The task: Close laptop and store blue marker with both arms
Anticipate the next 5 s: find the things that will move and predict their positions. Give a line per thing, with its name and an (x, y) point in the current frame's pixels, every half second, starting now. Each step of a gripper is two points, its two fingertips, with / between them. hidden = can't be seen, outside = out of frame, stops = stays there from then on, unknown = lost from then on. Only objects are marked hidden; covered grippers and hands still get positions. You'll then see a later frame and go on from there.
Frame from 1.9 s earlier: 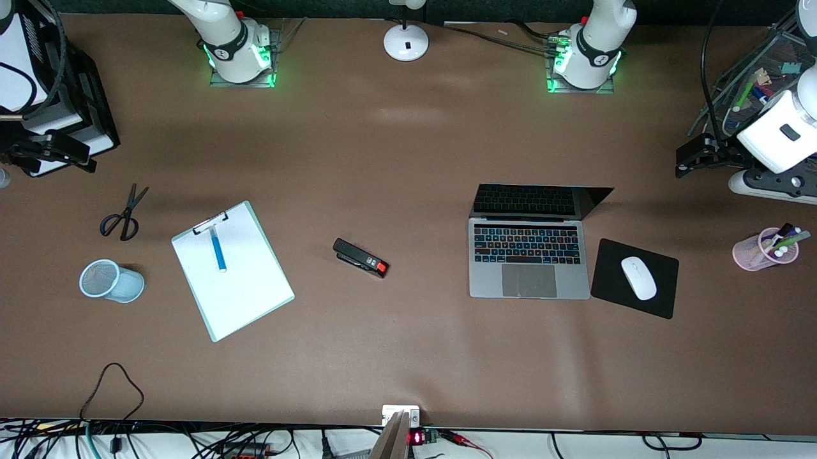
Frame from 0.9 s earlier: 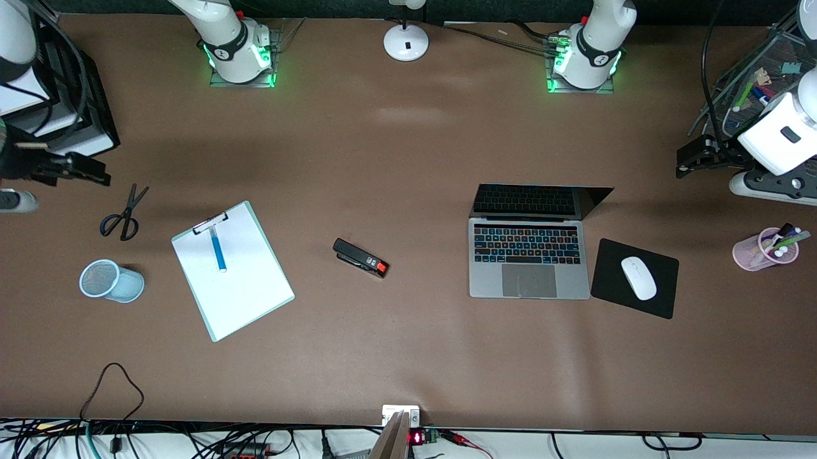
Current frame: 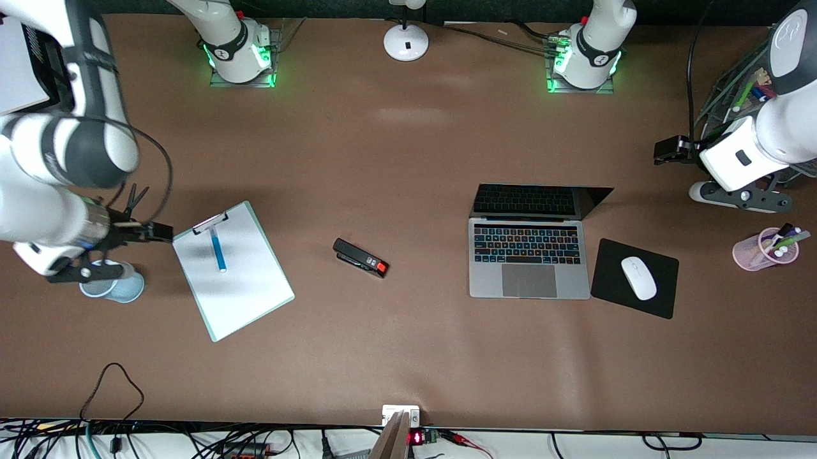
silver laptop: (531, 241) (531, 241) (531, 241) (531, 241) (531, 242) (532, 247) (532, 252) (532, 256) stops
robot's left gripper: (656, 160)/(704, 168) (666, 164)/(681, 167) (653, 162)/(656, 162) (610, 151)/(610, 151) (547, 160)/(547, 160) (539, 180)/(539, 180) (550, 212)/(550, 212) (544, 237)/(545, 237) (533, 253)/(534, 253) (530, 260)/(530, 260) (525, 263)/(525, 263)
robot's right gripper: (128, 242)/(170, 239) (175, 263)/(214, 257) (185, 267)/(222, 262) (194, 268)/(228, 261) (200, 267)/(226, 260) (203, 267)/(229, 259) (207, 269)/(227, 262) (209, 268)/(226, 263) stops

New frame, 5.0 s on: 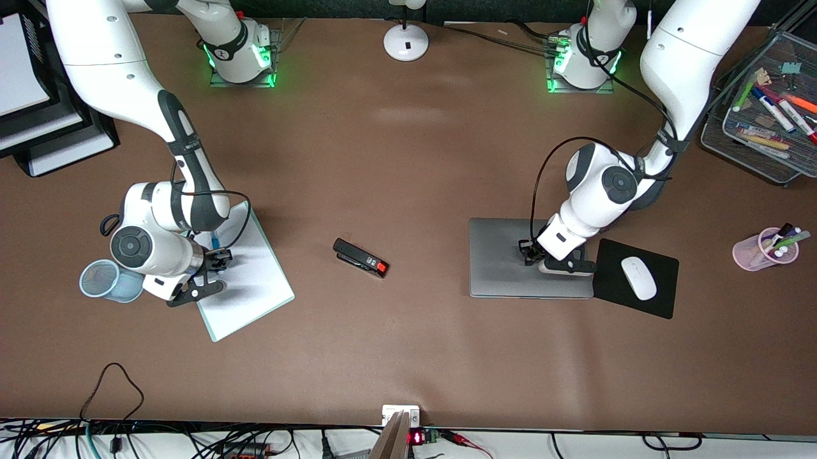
blue marker: (217, 249) (207, 258) (181, 267) (147, 274) (101, 282) (63, 277) (69, 271) (79, 265) (87, 259) (84, 267) (90, 268)
robot's left gripper: (525, 263)/(525, 263) (528, 272)/(528, 272) (527, 279)/(527, 279) (529, 278)/(529, 278) (556, 249)/(559, 250) (578, 217)/(608, 220) (616, 191)/(665, 198) (672, 179)/(722, 186) (677, 167)/(728, 172) stops
robot's right gripper: (215, 269)/(221, 267) (206, 283)/(212, 281) (178, 289)/(185, 286) (146, 291)/(154, 287) (93, 299)/(102, 293) (60, 288)/(68, 281) (72, 277)/(78, 269) (80, 264)/(84, 257) (87, 257)/(90, 250) (80, 266)/(84, 259) (89, 266)/(93, 259)

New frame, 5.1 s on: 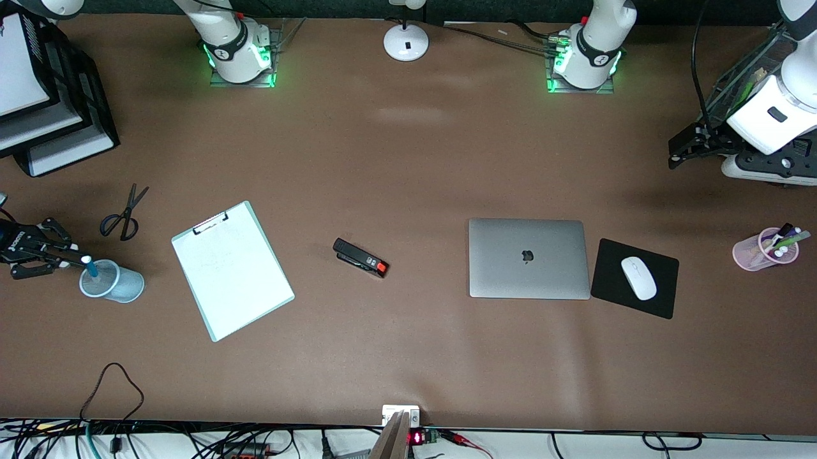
blue marker: (91, 268) (92, 264) (96, 267) (101, 269) (105, 271) (107, 271) (103, 270) stops
robot's right gripper: (89, 265)/(92, 258) (92, 262)/(95, 256) (95, 265)/(98, 259) (100, 269)/(103, 263) (105, 273)/(108, 267) (104, 274)/(109, 264) (83, 287)/(102, 252) (74, 288)/(94, 251) (65, 287)/(85, 249) (57, 283)/(78, 242) (52, 270)/(80, 229)

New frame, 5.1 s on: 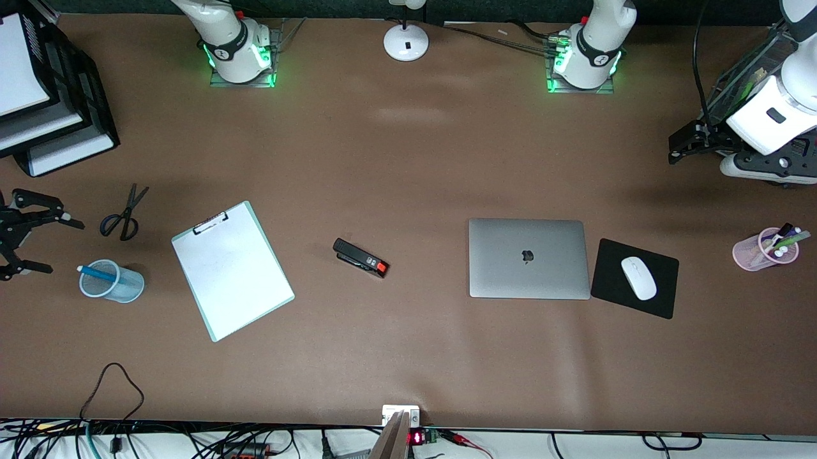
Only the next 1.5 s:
robot's right gripper: (53, 268)/(82, 228) (67, 243)/(102, 212) (77, 192)/(118, 177) (68, 169)/(116, 163)

